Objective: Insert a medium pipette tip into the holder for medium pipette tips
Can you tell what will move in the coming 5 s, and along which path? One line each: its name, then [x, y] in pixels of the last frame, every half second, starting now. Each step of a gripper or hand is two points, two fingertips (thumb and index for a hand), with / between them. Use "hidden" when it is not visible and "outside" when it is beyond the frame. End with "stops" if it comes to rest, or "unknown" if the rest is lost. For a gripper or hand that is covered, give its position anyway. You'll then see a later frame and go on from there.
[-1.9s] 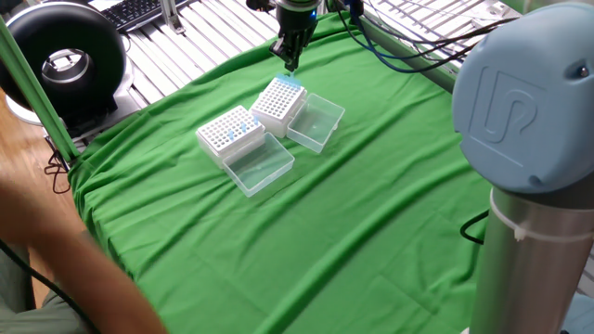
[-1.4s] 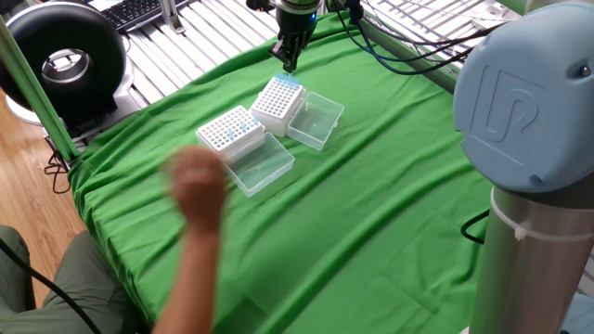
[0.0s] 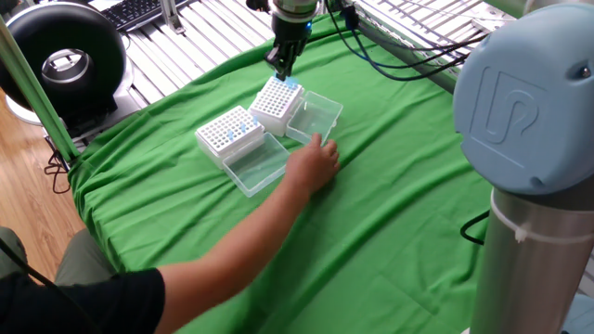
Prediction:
blue pipette tip: [255, 123] [255, 123] [254, 123] [253, 122] [253, 122] [253, 122] [253, 122] [253, 122] [255, 122] [256, 110] [256, 99]
human hand: [316, 135]/[332, 142] [299, 148]/[314, 147] [280, 154]/[295, 150] [280, 158]/[291, 152] [281, 160]/[291, 152] [281, 160]/[291, 152] [281, 160]/[291, 152] [281, 160]/[291, 150] [282, 160]/[295, 148] [282, 159]/[298, 147] [282, 157]/[301, 146]
gripper: [279, 80]/[286, 74] [265, 86]/[272, 81] [252, 98]/[260, 93] [248, 109]/[259, 103] [247, 115]/[257, 110] [247, 120]/[258, 114] [247, 122]/[257, 117] [252, 120]/[253, 120] [254, 118]/[255, 117] [255, 111]/[255, 110] [253, 96]/[253, 96]

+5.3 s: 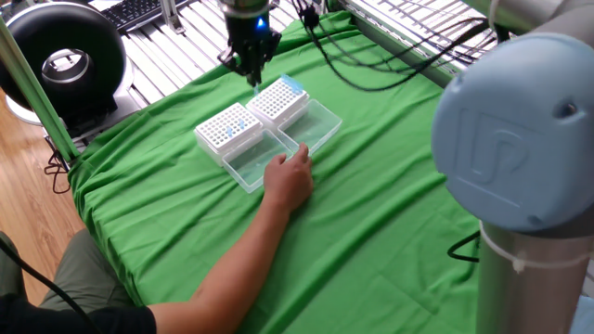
blue pipette tip: [256, 93] [267, 79] [279, 74] [285, 76] [288, 80] [289, 82] stops
gripper: [254, 85]/[254, 84] [266, 68]/[266, 68] [276, 65]/[276, 64] [282, 66]/[282, 66] [285, 71]/[285, 70] [288, 73]/[288, 72] [288, 75]/[288, 74] [286, 80]/[290, 76] [284, 83]/[290, 77] [282, 85]/[288, 79] [265, 95]/[272, 90]

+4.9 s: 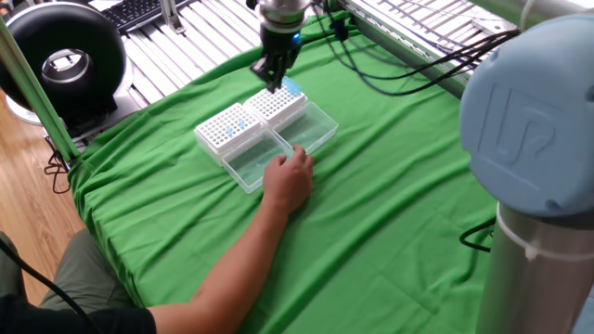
blue pipette tip: [241, 124] [241, 124] [241, 124] [241, 124] [241, 124] [241, 124] [243, 125] [244, 121] [242, 108] [250, 85] [259, 72]
gripper: [269, 93]/[276, 87] [248, 106]/[259, 100] [240, 117]/[251, 111] [236, 121]/[247, 116] [235, 124]/[246, 119] [237, 125]/[244, 121] [243, 123]/[243, 122] [244, 117]/[245, 116] [240, 100]/[241, 100] [244, 76]/[245, 76] [256, 58]/[257, 58]

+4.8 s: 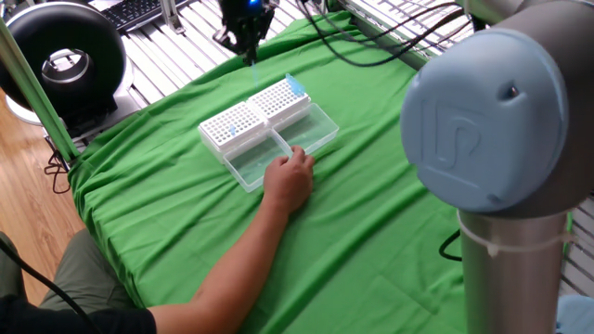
blue pipette tip: [254, 74] [265, 69] [273, 67] [279, 70] [285, 74] [290, 78] stops
gripper: [249, 65]/[250, 65] [261, 56]/[261, 56] [271, 57]/[271, 57] [280, 61]/[281, 60] [284, 64]/[285, 64] [287, 68]/[287, 68] [288, 71]/[288, 71] [285, 77]/[290, 72] [283, 79]/[289, 73] [275, 84]/[282, 79] [252, 97]/[260, 92]

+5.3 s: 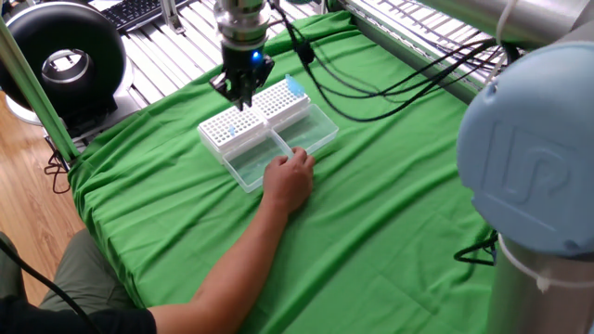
blue pipette tip: [232, 130] [232, 130] [232, 130] [232, 130] [233, 130] [234, 130] [236, 125] [235, 112] [246, 92] [263, 71] [275, 68]
gripper: [238, 109]/[248, 104] [229, 122]/[240, 117] [224, 129]/[236, 124] [223, 131]/[235, 126] [229, 130]/[231, 129] [233, 127]/[234, 127] [235, 118]/[235, 118] [232, 103]/[232, 103] [239, 75]/[239, 75] [257, 58]/[257, 58] [274, 55]/[275, 55]

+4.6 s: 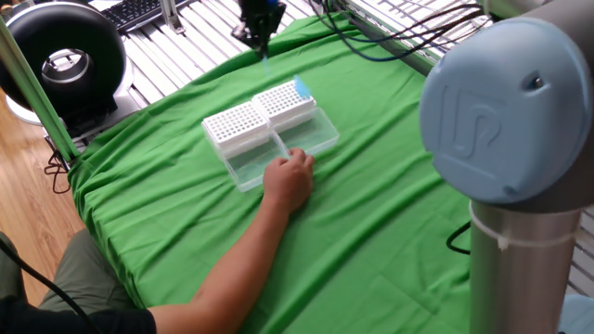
blue pipette tip: [266, 67] [277, 68] [286, 72] [289, 77] [289, 79] stops
human hand: [282, 160]/[294, 149] [275, 160]/[288, 151] [272, 159]/[284, 149] [275, 157]/[286, 147] [275, 157]/[288, 148] [275, 157]/[288, 148] [275, 157]/[288, 148] [275, 157]/[288, 148] [275, 156]/[288, 148] [270, 156]/[284, 149] [265, 157]/[280, 150]
gripper: [259, 57]/[260, 57] [275, 55]/[276, 55] [282, 61]/[282, 61] [284, 67]/[285, 66] [284, 68]/[285, 67] [284, 68]/[284, 68] [282, 71]/[284, 70] [279, 82]/[288, 73] [284, 82]/[291, 75] [286, 73]/[291, 69] [289, 51]/[292, 49]

